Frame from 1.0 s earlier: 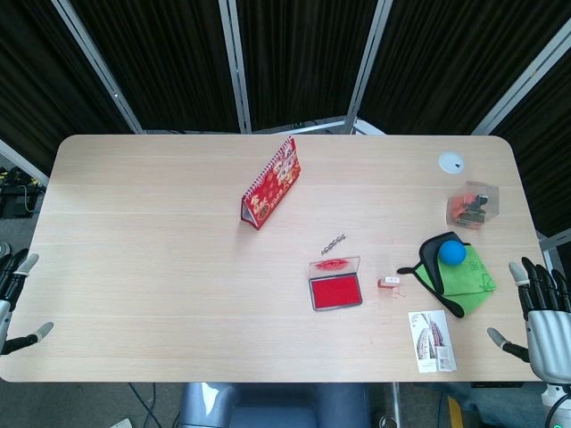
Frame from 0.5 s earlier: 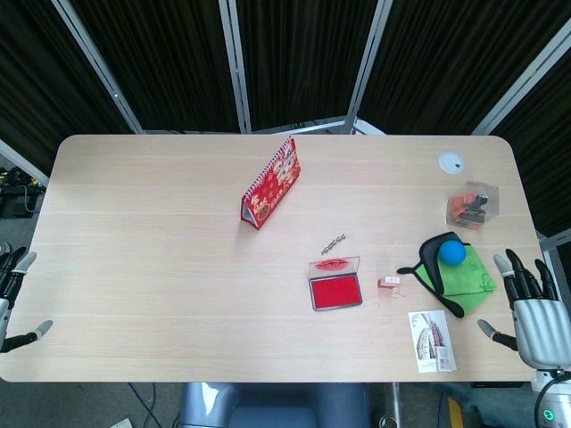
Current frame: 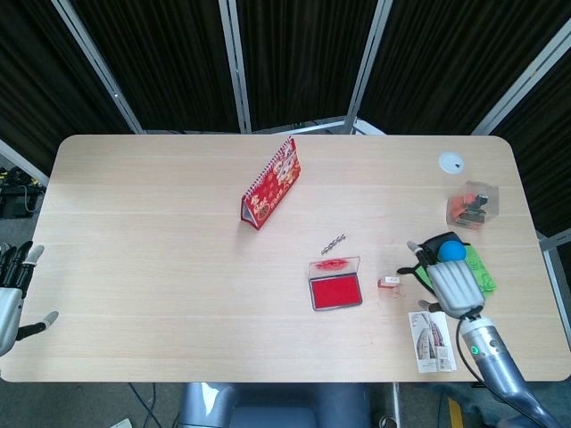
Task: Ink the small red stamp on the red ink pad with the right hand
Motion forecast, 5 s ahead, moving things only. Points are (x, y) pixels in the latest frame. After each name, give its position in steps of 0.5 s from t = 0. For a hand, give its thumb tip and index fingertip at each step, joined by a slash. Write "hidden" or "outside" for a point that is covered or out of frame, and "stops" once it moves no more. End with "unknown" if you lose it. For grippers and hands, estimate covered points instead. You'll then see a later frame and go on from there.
small red stamp: (389, 283) (389, 283) (389, 283) (389, 283) (386, 281) (373, 279) (345, 294) (340, 288) (339, 288) (342, 290) (354, 288)
right robot hand: (420, 303)/(409, 243) (394, 291)/(388, 259) (394, 289)/(391, 267) (389, 287)/(385, 269) (385, 285)/(383, 272) (371, 284)/(368, 270) (344, 298)/(336, 284) (336, 290)/(331, 277) (336, 290)/(331, 277) (337, 293)/(332, 280) (349, 291)/(344, 278)

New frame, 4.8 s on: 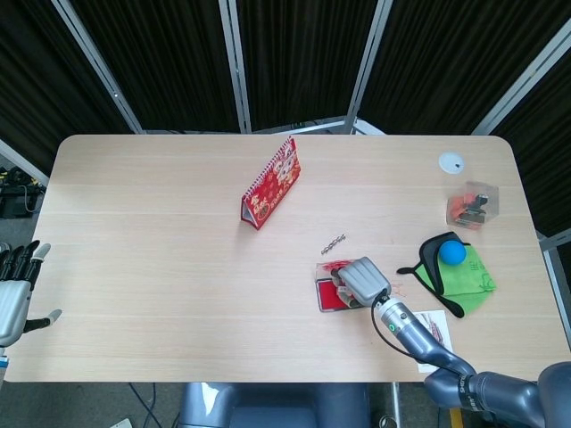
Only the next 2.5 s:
small red stamp: (345, 291) (366, 283) (383, 282) (391, 284) stops
right robot hand: (340, 293)/(335, 281) (363, 286)/(358, 274) (381, 285)/(378, 273) (389, 288)/(386, 276) (390, 288)/(386, 273) (390, 286)/(385, 269)

